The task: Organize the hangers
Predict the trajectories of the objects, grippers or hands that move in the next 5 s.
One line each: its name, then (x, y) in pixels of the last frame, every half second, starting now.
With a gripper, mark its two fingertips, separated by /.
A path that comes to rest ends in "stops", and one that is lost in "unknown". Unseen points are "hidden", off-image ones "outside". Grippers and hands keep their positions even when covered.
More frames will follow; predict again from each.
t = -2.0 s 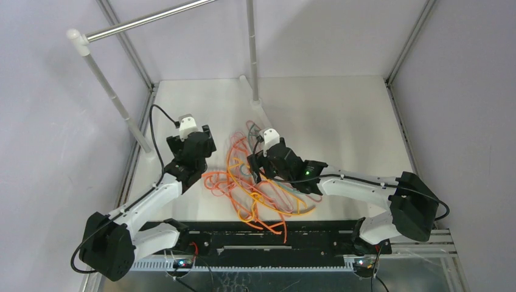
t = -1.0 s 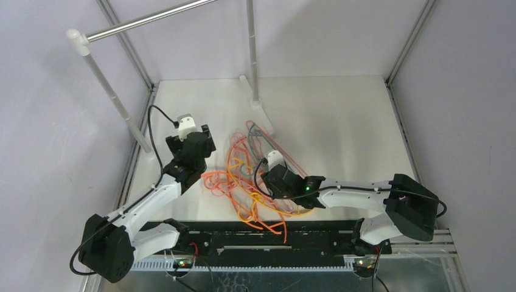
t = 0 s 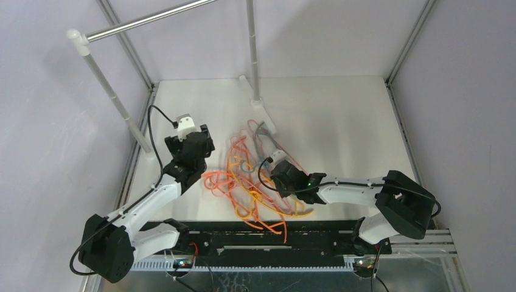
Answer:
teal plastic hanger: (276, 163) (275, 161) (257, 125) (221, 79) (200, 57) (195, 44) (200, 42) (195, 38) (201, 39) (205, 48) (205, 50)
robot's right gripper: (279, 185)/(279, 185) (274, 181)/(274, 181) (267, 149)/(267, 149) (229, 97)/(229, 97) (210, 80)/(210, 80) (202, 60)/(202, 60) (203, 58)/(206, 57) (219, 92)/(232, 89) (239, 141)/(257, 132) (270, 194)/(282, 185) (275, 214)/(284, 206)

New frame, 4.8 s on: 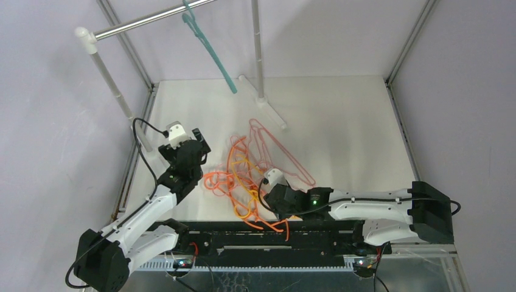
teal plastic hanger: (208, 48) (200, 52) (190, 49) (202, 52) (202, 52) (203, 51) (202, 49) (199, 48) (200, 43) (200, 39) (199, 37)
yellow plastic hanger: (261, 194) (261, 194) (261, 194) (261, 194) (266, 185) (270, 165) (264, 137) (237, 119) (203, 89) (179, 55) (180, 49)
robot's right gripper: (274, 210)/(283, 202) (274, 218)/(283, 210) (278, 219)/(286, 211) (281, 216)/(286, 212) (276, 207)/(276, 207) (273, 190)/(273, 190) (273, 145)/(273, 145) (253, 134)/(253, 134) (215, 98)/(215, 97) (197, 66)/(197, 66) (193, 57)/(193, 57)

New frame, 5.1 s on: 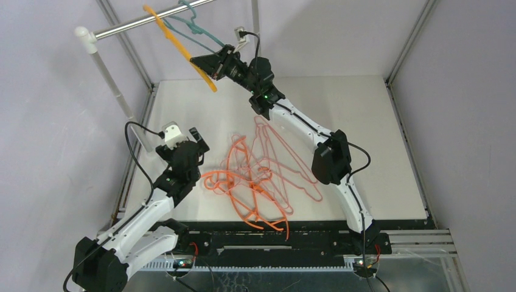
teal plastic hanger: (199, 37) (200, 37) (209, 42) (201, 47) (206, 45) (200, 50) (199, 50) (200, 48) (197, 47) (195, 49) (191, 50)
yellow plastic hanger: (180, 48) (175, 46) (182, 56) (180, 54) (188, 51) (179, 57) (178, 59) (182, 56) (180, 56) (176, 57) (172, 58)
robot's left gripper: (175, 148)/(197, 137) (175, 148)/(197, 137) (175, 148)/(197, 137) (175, 148)/(197, 137) (176, 148)/(197, 137) (177, 148)/(197, 137) (176, 151)/(197, 140) (185, 150)/(204, 142) (215, 121)/(236, 117) (242, 88)/(258, 87) (217, 50)/(232, 49)
robot's right gripper: (193, 58)/(194, 58) (200, 66)/(209, 66) (217, 73)/(232, 69) (230, 90)/(251, 81) (221, 76)/(221, 76) (238, 72)/(243, 69) (221, 43)/(239, 36) (224, 66)/(242, 61) (269, 63)/(289, 60) (281, 69)/(301, 67) (295, 72)/(314, 72)

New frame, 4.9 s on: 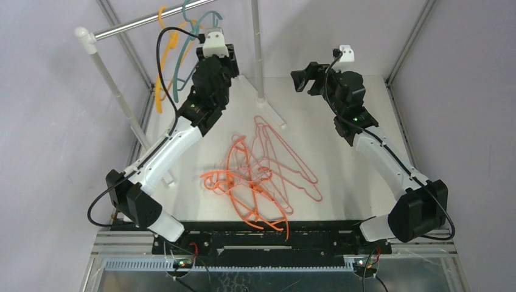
teal plastic hanger: (190, 50) (192, 48) (191, 47) (169, 50) (145, 52) (132, 55) (127, 65) (129, 69) (141, 66) stops
yellow plastic hanger: (171, 58) (176, 56) (174, 56) (157, 55) (135, 54) (116, 62) (114, 70) (120, 72) (130, 72) stops
robot's left gripper: (217, 54)/(232, 53) (224, 36)/(238, 36) (210, 21)/(222, 19) (184, 32)/(196, 28) (150, 39)/(165, 31) (132, 51)/(147, 41) (119, 73)/(133, 61) (118, 79)/(142, 62) (146, 87)/(171, 77) (175, 82)/(201, 79) (175, 74)/(202, 73)
robot's right gripper: (294, 72)/(313, 71) (299, 73)/(318, 73) (301, 75)/(319, 76) (299, 80)/(316, 80) (296, 87)/(314, 87) (296, 88)/(313, 88) (293, 93)/(310, 92) (295, 94)/(313, 93) (293, 98)/(312, 97) (292, 104)/(312, 102) (295, 108)/(315, 107)

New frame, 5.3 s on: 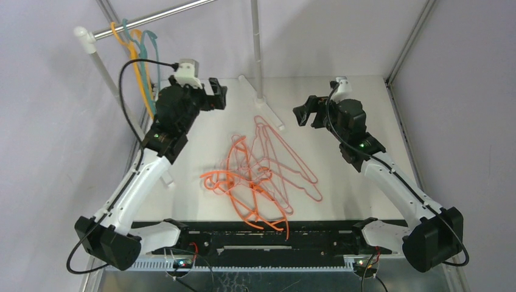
yellow plastic hanger: (139, 71) (130, 75) stops
pink wire hanger: (268, 167) (268, 167) (268, 167) (268, 167) (268, 166) (266, 156) (249, 101) (226, 57) (227, 43) (244, 37) (252, 37)
robot's left gripper: (201, 85)/(226, 87) (219, 128)/(242, 131) (190, 149)/(213, 142) (185, 161)/(207, 154) stops
robot's right gripper: (294, 109)/(314, 107) (282, 132)/(296, 128) (259, 172)/(267, 166) (259, 186)/(267, 180) (262, 184)/(263, 183) (266, 172)/(266, 172) (256, 122)/(256, 122) (226, 60)/(226, 60) (225, 53)/(225, 53) (252, 48)/(252, 48) (266, 42)/(272, 47)

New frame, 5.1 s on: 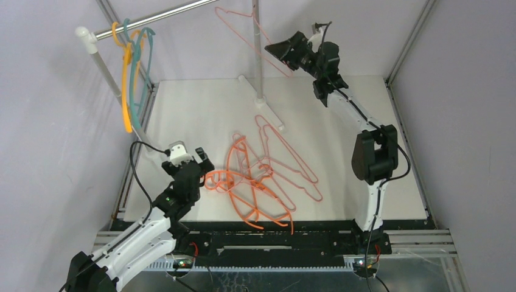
teal plastic hanger: (140, 70) (141, 70) (144, 70) (148, 70) (147, 70) (149, 70) (152, 71) stops
yellow plastic hanger: (130, 76) (131, 76) (135, 76) (138, 75) (137, 75) (138, 75) (141, 75) (139, 75) (141, 74) stops
pink wire hanger: (282, 153) (282, 153) (282, 153) (282, 153) (282, 153) (283, 152) (282, 154) (279, 153) (258, 120) (223, 82) (205, 71)
robot's right gripper: (267, 47)/(276, 54) (290, 54)/(306, 57) (255, 149)/(273, 138) (279, 169)/(293, 163) (279, 165)/(289, 159) (280, 164)/(290, 160) (280, 165)/(280, 165) (276, 161)/(276, 161) (267, 148)/(267, 148) (220, 89)/(220, 89) (207, 74)/(207, 74)

